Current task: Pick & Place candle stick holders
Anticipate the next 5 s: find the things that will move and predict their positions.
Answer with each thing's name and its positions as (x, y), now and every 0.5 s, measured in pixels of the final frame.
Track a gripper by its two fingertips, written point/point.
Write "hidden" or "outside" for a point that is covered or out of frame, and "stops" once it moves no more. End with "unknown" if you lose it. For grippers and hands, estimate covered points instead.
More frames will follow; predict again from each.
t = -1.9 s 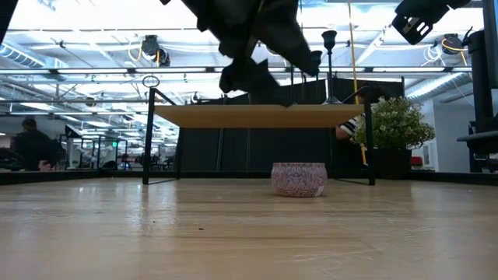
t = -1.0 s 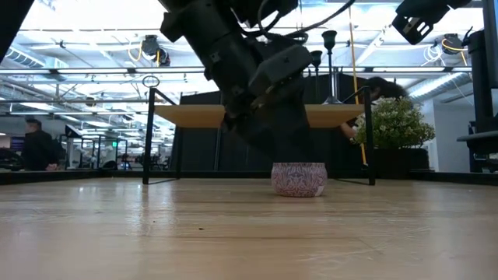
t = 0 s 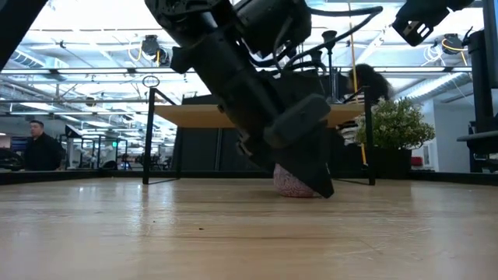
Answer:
pink patterned candle holder: (301, 180) (300, 171) (286, 128) (231, 74) (205, 90) (201, 107) stops
robot's left gripper: (301, 188)/(329, 193) (304, 188)/(327, 192) (299, 124)/(319, 116) (228, 61)/(246, 58) (200, 99)/(218, 100) (203, 118)/(220, 120) (194, 119)/(212, 121) (190, 120)/(211, 122) (188, 114)/(210, 115) (191, 74)/(212, 63) (149, 31)/outside
robot's right gripper: (398, 17)/(398, 17) (398, 18)/(398, 18) (393, 19)/(393, 19) (391, 18)/(391, 18) stops

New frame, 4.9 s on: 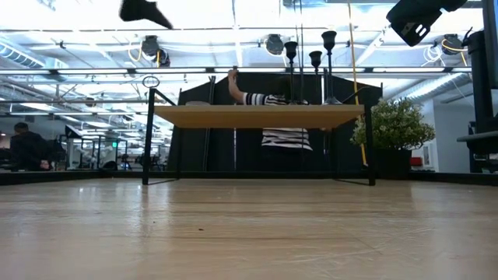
robot's left gripper: (175, 29)/outside (38, 24)/outside outside outside outside outside outside outside outside outside outside

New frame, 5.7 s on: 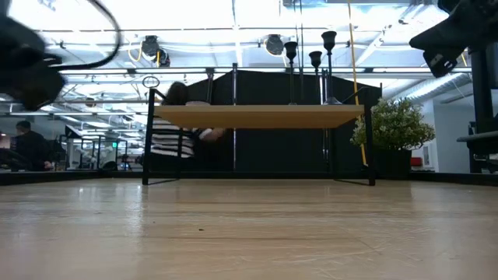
white speckled candle holder: hidden hidden (195, 77) (191, 85) (191, 94) (191, 99) stops
robot's left gripper: outside (93, 89)/(121, 69) (184, 76)/(205, 66) (180, 95)/(198, 93) (180, 106)/(199, 106) (180, 107)/(200, 106) (179, 107)/(201, 106) (179, 107)/(201, 105) (176, 93)/(198, 90) (168, 56)/(194, 41) outside
robot's right gripper: (414, 44)/(414, 44) (415, 44)/(415, 44) (415, 43)/(415, 43) (414, 39)/(414, 39) (414, 39)/(414, 39) (414, 39)/(414, 39) (418, 36)/(418, 36) stops

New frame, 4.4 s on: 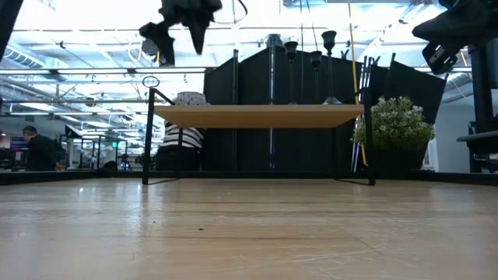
robot's left gripper: (170, 67)/(196, 56) (171, 8)/outside outside outside outside outside (122, 12)/outside (109, 24)/outside (107, 26)/outside (106, 26)/outside (101, 47)/(94, 10)
robot's right gripper: (417, 32)/(417, 32) (417, 33)/(417, 33) (417, 27)/(417, 27) outside outside outside outside outside outside outside outside

